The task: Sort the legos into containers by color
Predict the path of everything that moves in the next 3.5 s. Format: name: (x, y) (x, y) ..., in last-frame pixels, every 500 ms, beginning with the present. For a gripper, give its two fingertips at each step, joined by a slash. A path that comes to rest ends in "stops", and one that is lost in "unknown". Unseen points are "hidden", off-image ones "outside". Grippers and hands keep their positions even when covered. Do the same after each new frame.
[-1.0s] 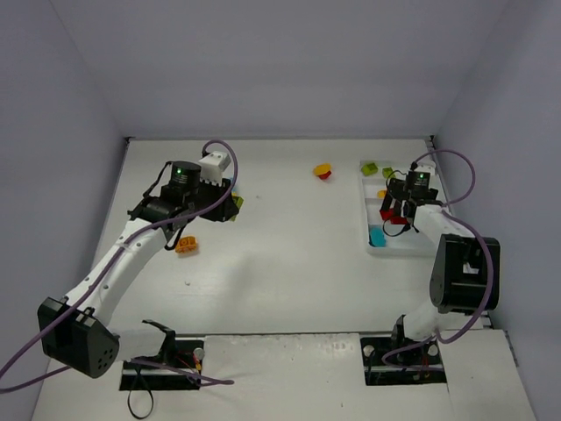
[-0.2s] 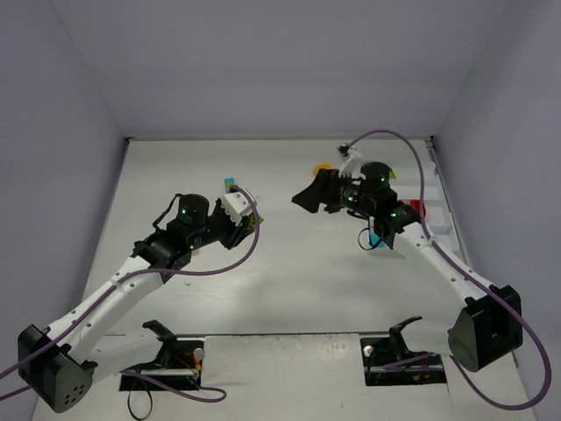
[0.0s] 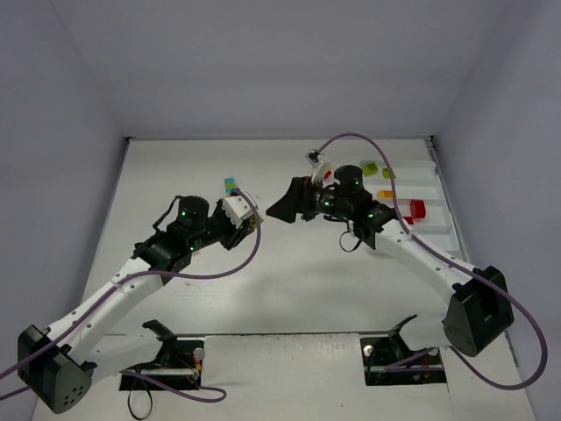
long lime green lego brick: (253, 221) (254, 220) (262, 214) (326, 181) (385, 163) (401, 168) (401, 168) hidden
robot's left gripper: (250, 221)/(253, 226) (251, 220)/(255, 226) (247, 216)/(256, 229) (234, 208)/(249, 221) (208, 201)/(231, 207) (193, 206)/(218, 209) (178, 215)/(203, 214) (172, 233)/(198, 229)
robot's right gripper: (267, 212)/(280, 208) (252, 219)/(262, 216) (257, 215)/(259, 215) (327, 176)/(329, 176) (402, 161)/(404, 161) (403, 158)/(416, 163) (392, 158)/(408, 163) (348, 180)/(366, 180)

